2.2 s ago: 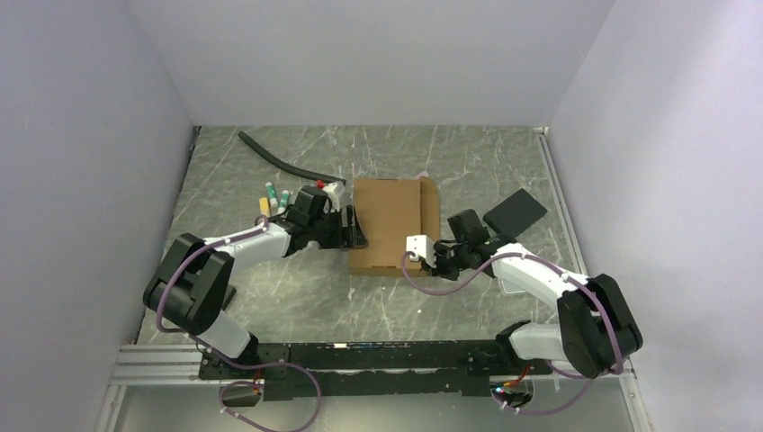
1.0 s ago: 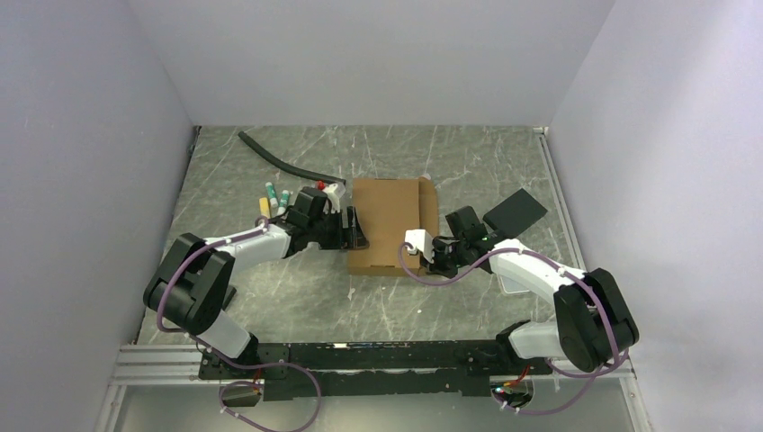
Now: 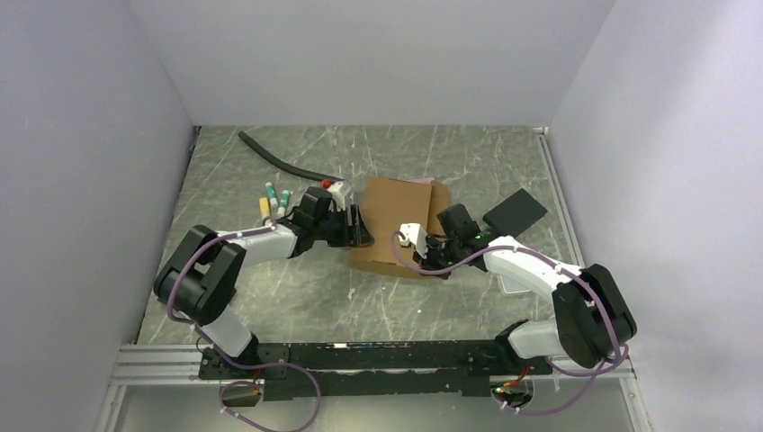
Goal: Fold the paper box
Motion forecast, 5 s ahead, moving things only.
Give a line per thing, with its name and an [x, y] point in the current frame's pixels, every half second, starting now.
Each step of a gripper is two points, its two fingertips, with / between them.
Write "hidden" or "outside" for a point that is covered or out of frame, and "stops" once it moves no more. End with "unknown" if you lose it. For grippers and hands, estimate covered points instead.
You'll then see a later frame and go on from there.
robot's left gripper: [357, 242]/[374, 241] [360, 244]/[378, 244] [354, 244]/[374, 245] [335, 237]/[359, 237] [328, 269]/[339, 266] [334, 281]/[346, 278] [324, 273]/[344, 268] [324, 274]/[344, 269] [326, 268]/[347, 264] [330, 242]/[355, 243] [329, 265]/[347, 259]
robot's right gripper: [420, 273]/[420, 272] [427, 277]/[430, 255] [440, 255]/[447, 238] [446, 245]/[455, 229] [437, 195]/[450, 184] [464, 202]/[476, 198] [462, 202]/[473, 196] [462, 203]/[472, 197] [462, 204]/[472, 197] [459, 203]/[470, 197] [428, 183]/[439, 173]

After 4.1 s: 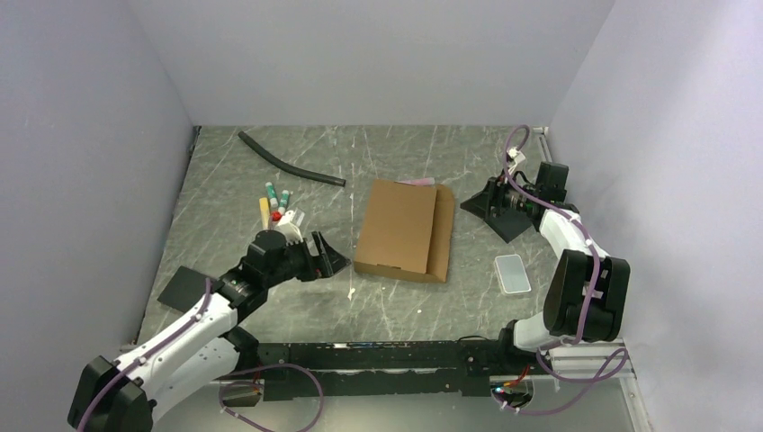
brown cardboard box: [404, 230] [404, 230] [404, 230] [404, 232] [404, 237] [399, 242] [389, 240] stops
robot's left gripper: [328, 264]/[349, 261] [331, 235]/[355, 234] [331, 275]/[348, 268] [350, 284]/[367, 271] [354, 273]/[372, 258] [337, 256]/[356, 242] [331, 228]/[351, 217] [314, 220]/[337, 210] [319, 247]/[340, 235] [330, 243]/[347, 232] [335, 225]/[352, 215]
robot's right gripper: [462, 204]/[472, 197] [454, 200]/[466, 194] [421, 177]/[431, 168] [415, 192]/[424, 186] [419, 199]/[426, 195] [427, 217]/[434, 214] [423, 232]/[435, 227] [433, 222]/[446, 214] [417, 187]/[429, 181] [408, 199]/[419, 195] [418, 205]/[427, 203]

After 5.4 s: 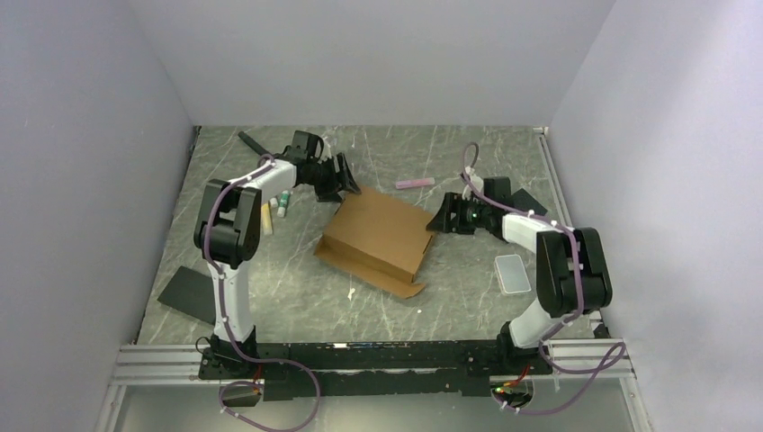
robot's left gripper: [342, 200]/[359, 192] [309, 196]/[334, 193] [379, 274]/[397, 302] [399, 285]/[412, 314] [408, 285]/[418, 305] [415, 287]/[421, 297] [417, 291]/[417, 291] [412, 293]/[412, 293] [406, 294]/[406, 294] [404, 295]/[404, 295] [399, 295]/[399, 295]
robot's right gripper: [428, 226]/[444, 228] [453, 216]/[473, 207] [440, 244]/[447, 209] [439, 253]/[448, 220] [438, 252]/[448, 220] [438, 253]/[448, 221] [437, 253]/[448, 223] [432, 234]/[450, 217] [427, 232]/[446, 227] [426, 232]/[441, 233] [426, 231]/[441, 232]

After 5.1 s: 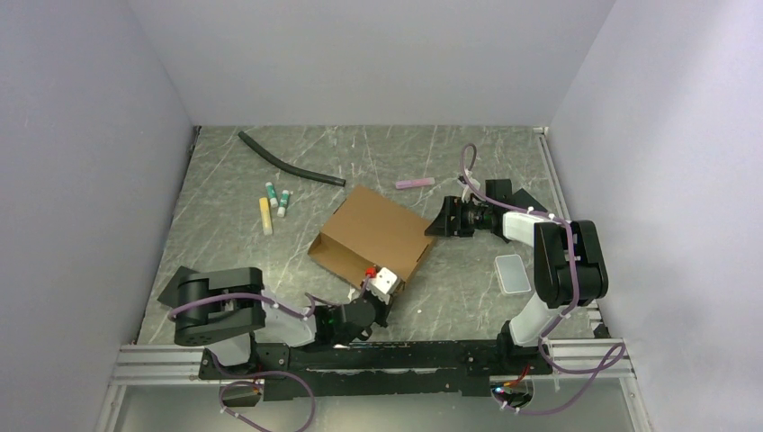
brown cardboard box: [373, 239] [373, 236] [374, 234] [374, 234] [374, 234] [374, 234] [375, 233] [377, 228] [380, 224] stops
robot's left gripper: [398, 294]/[398, 294] [396, 288]/[396, 288] [399, 277]/[402, 279] [379, 281]/[379, 281] [367, 311]/[367, 311] [369, 312]/[369, 312] [373, 307]/[373, 307] [391, 271]/[391, 271] [347, 271]/[366, 270] [307, 237]/[329, 221] [322, 222]/[342, 207]

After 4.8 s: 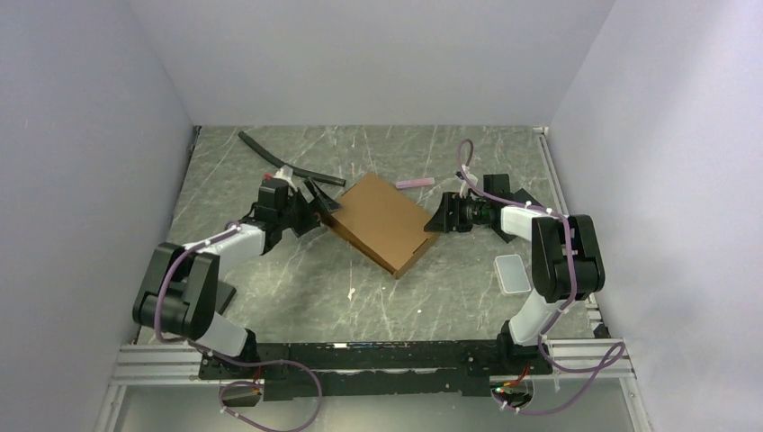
robot's left gripper: [320, 222]/[340, 207] [326, 216]/[342, 204] [338, 204]/[340, 202] [326, 227]/[343, 218] [368, 268]/[388, 258] [393, 259]/[396, 257] [342, 232]/[363, 221] [333, 220]/[349, 207] [347, 209]/[351, 204] [329, 233]/[344, 219] [341, 241]/[353, 225]

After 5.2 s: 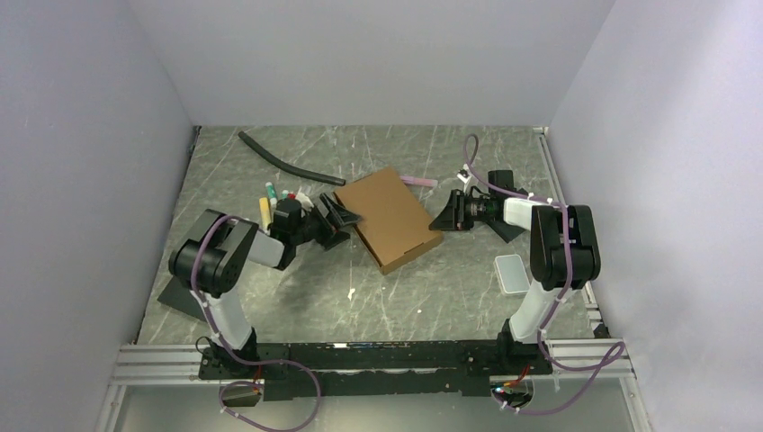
brown cardboard box: [389, 220] [390, 218] [390, 220] [389, 215] [387, 211] [383, 200] [379, 189] [387, 219] [386, 233] [382, 234] [376, 231]
robot's left gripper: [349, 235]/[362, 219] [357, 231]/[370, 216] [356, 231]/[370, 219] [361, 218]/[374, 207] [364, 216]/[378, 206] [351, 198]/[368, 196] [365, 175]/[383, 189] [387, 216]/[396, 235] [389, 238]/[400, 268] [381, 238]/[392, 265] [381, 243]/[394, 271]
robot's right gripper: [431, 227]/[435, 228] [432, 227]/[436, 228] [431, 228]/[435, 229] [428, 232]/[431, 233] [424, 238]/[428, 239] [427, 234]/[438, 235] [450, 218]/[464, 214] [464, 213]/[480, 209] [471, 212]/[487, 209] [467, 218]/[474, 217] [433, 241]/[433, 241]

